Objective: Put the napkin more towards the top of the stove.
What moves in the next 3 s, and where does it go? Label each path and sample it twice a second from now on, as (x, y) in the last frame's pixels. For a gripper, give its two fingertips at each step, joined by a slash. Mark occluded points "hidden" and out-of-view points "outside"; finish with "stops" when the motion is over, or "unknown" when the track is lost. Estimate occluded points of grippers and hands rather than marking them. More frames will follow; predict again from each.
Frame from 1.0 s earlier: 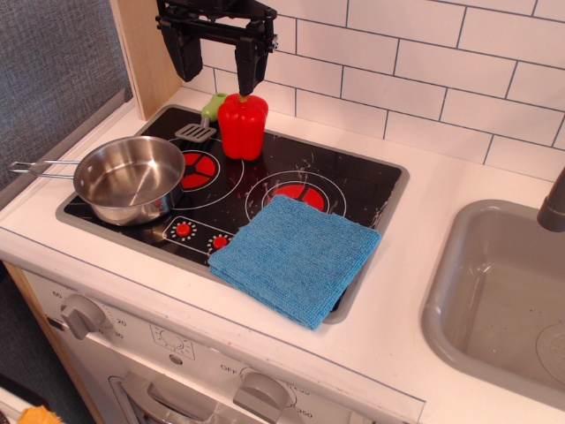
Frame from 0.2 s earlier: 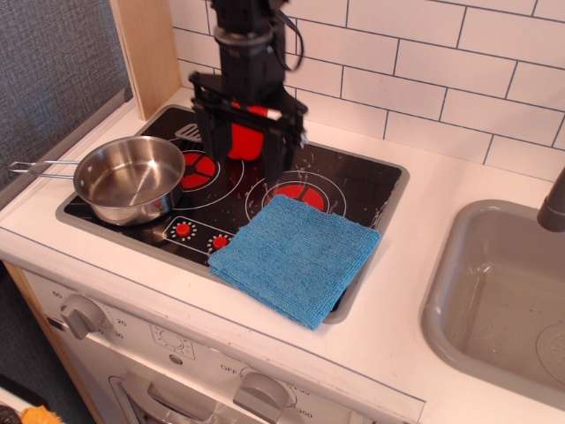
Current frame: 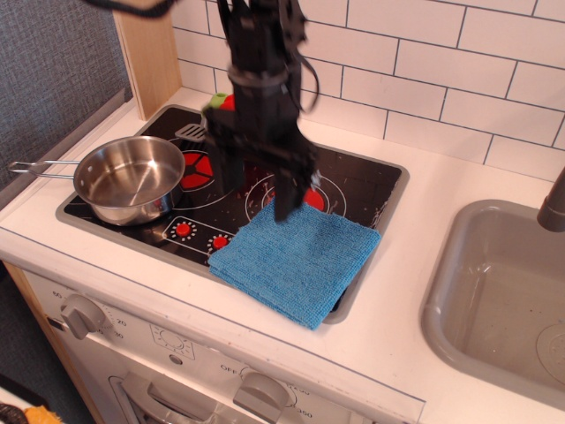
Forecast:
blue folded napkin: (296, 259) (296, 259) (298, 253) (315, 212) (322, 196) stops
black robot gripper: (230, 193)/(284, 220) (256, 225)/(309, 252) (267, 229)/(317, 257) (290, 188)/(340, 210) (296, 175)/(348, 192) (305, 109)/(365, 122) (274, 83)/(334, 95)

